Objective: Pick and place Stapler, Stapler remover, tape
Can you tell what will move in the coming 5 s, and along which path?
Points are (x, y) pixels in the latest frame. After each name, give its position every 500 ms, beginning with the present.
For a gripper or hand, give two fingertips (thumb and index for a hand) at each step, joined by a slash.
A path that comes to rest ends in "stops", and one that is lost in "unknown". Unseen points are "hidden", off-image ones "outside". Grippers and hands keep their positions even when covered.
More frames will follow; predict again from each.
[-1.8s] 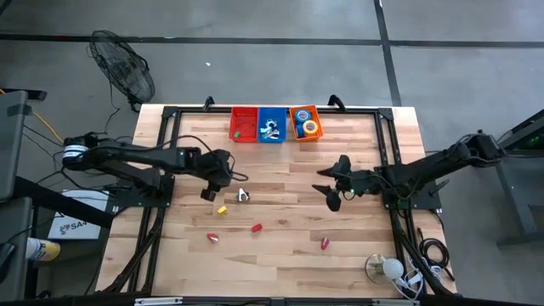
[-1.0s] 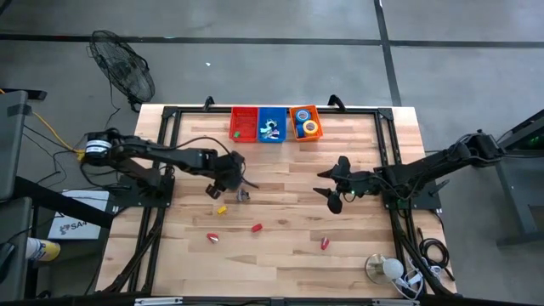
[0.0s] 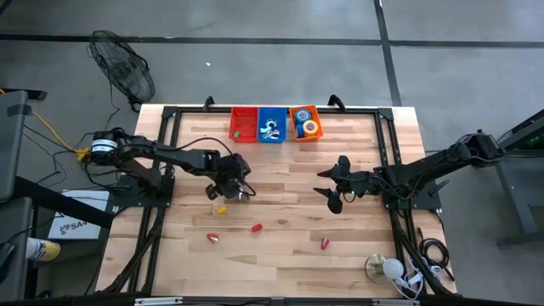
black and silver staple remover: (243, 196) (244, 198) (245, 200) (248, 202) (247, 203) (246, 203) (246, 203) (246, 203) (247, 205) (249, 208) hidden
robot's left gripper: (244, 185)/(236, 191) (248, 192)/(239, 198) (249, 199)/(242, 203) (251, 199)/(247, 203) (252, 194)/(244, 202) (255, 188)/(247, 197) (249, 191)/(241, 198) (249, 197)/(240, 203) (251, 202)/(242, 208) (255, 208)/(246, 214) (256, 209)/(252, 212)

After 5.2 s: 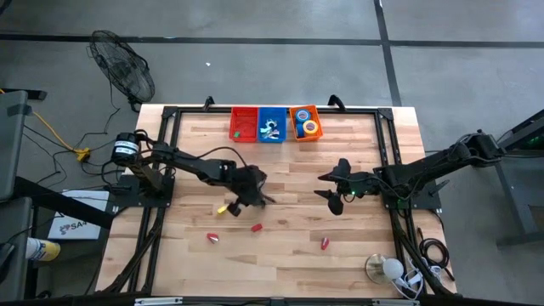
human hand: outside outside outside (233, 302)/(230, 295) (236, 300)/(234, 290) (238, 299)/(239, 286) (238, 300)/(238, 288) (238, 299)/(235, 285) (235, 300)/(229, 287) outside outside
robot's left gripper: (262, 200)/(260, 203) (274, 152)/(273, 156) (266, 116)/(268, 119) (266, 110)/(268, 113) (268, 108)/(270, 112) (270, 114)/(272, 117) (268, 118)/(270, 121) (267, 114)/(272, 124) (261, 109)/(267, 121) (256, 121)/(261, 131) (260, 134)/(265, 145)
robot's right gripper: (314, 192)/(317, 180) (314, 186)/(319, 174) (314, 182)/(320, 170) (315, 178)/(321, 166) (315, 168)/(322, 157) (314, 166)/(321, 155) (313, 168)/(319, 156) (312, 170)/(318, 158) (313, 177)/(316, 164) (318, 191)/(317, 177) (327, 205)/(321, 192)

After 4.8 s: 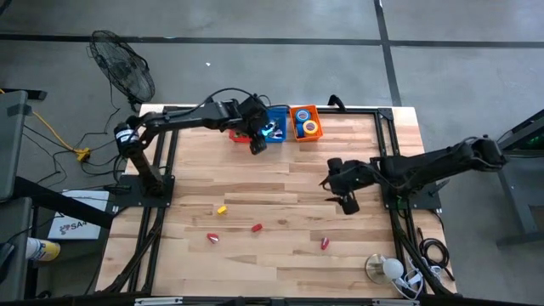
robot's left gripper: (260, 128)/(264, 139) (259, 145)/(264, 156) (260, 172)/(267, 184) (257, 195)/(265, 206) (256, 199)/(265, 210) (258, 205)/(267, 215) stops
robot's right gripper: (324, 200)/(319, 186) (332, 219)/(323, 206) (339, 238)/(328, 227) (341, 244)/(329, 236) (334, 244)/(322, 239) (333, 243)/(320, 238) (333, 246)/(321, 241) (332, 242)/(326, 239) (332, 243)/(326, 240) (334, 246)/(328, 242) (332, 250)/(322, 241)

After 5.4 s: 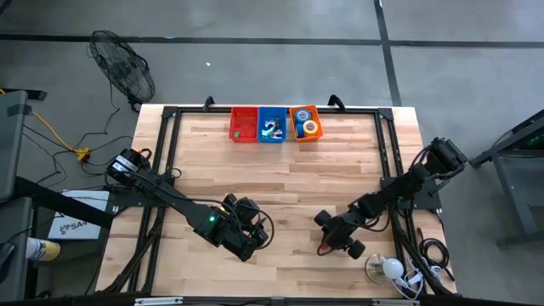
red mini stapler: (325, 245) (324, 244) (324, 244) (324, 244) (324, 244) (325, 244) (320, 232) (311, 212) (303, 192) (297, 164) (298, 157)
robot's left gripper: (257, 207)/(266, 218) (257, 207)/(266, 218) (257, 208)/(266, 218) (257, 208)/(266, 218) (257, 208)/(266, 219) (257, 208)/(266, 219) (257, 208)/(266, 219) (265, 197)/(273, 209) (271, 181)/(278, 193) (263, 157)/(269, 167) (282, 155)/(285, 166)
robot's right gripper: (331, 247)/(324, 240) (329, 244)/(325, 239) (333, 245)/(326, 236) (332, 243)/(327, 236) (333, 243)/(328, 236) (333, 242)/(329, 237) (331, 241)/(328, 237) (319, 228)/(317, 223) (306, 197)/(305, 192) (296, 169)/(296, 164) (297, 160)/(297, 155)

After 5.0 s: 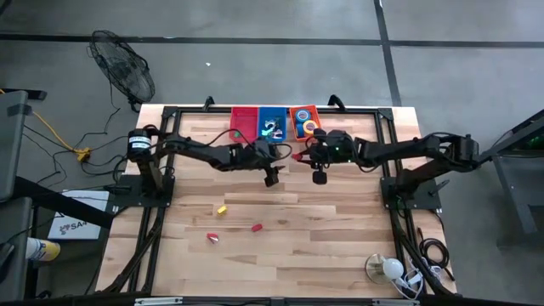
red mini stapler: (298, 157) (297, 159) (295, 160) (295, 160) (295, 160) (294, 160) (294, 161) (294, 161) (292, 159) (289, 157) (286, 152)
robot's left gripper: (282, 155)/(285, 166) (290, 153)/(292, 165) (292, 155)/(294, 167) (293, 154)/(295, 166) (294, 154)/(296, 166) (294, 156)/(295, 165) (294, 159)/(295, 165) (295, 159)/(295, 165) (295, 162)/(295, 166) (294, 162)/(294, 165) (287, 151)/(288, 154)

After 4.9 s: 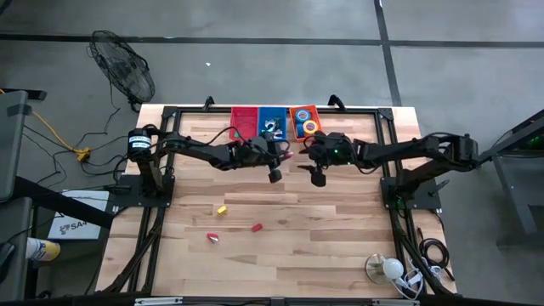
red mini stapler: (287, 155) hidden hidden hidden hidden (246, 130) stops
robot's left gripper: (289, 154)/(290, 156) (276, 137)/(278, 139) (250, 121)/(253, 122) (247, 122)/(250, 123) (241, 121)/(249, 125) (220, 150)/(228, 156) (217, 178)/(225, 184) (216, 190)/(224, 196) (217, 196)/(226, 202) (217, 205)/(225, 211) (217, 209)/(225, 216)
robot's right gripper: (297, 166)/(298, 154) (306, 149)/(311, 137) (309, 144)/(315, 133) (310, 143)/(316, 132) (310, 144)/(316, 133) (310, 148)/(315, 136) (309, 151)/(314, 140) (310, 161)/(314, 150) (309, 170)/(312, 158) stops

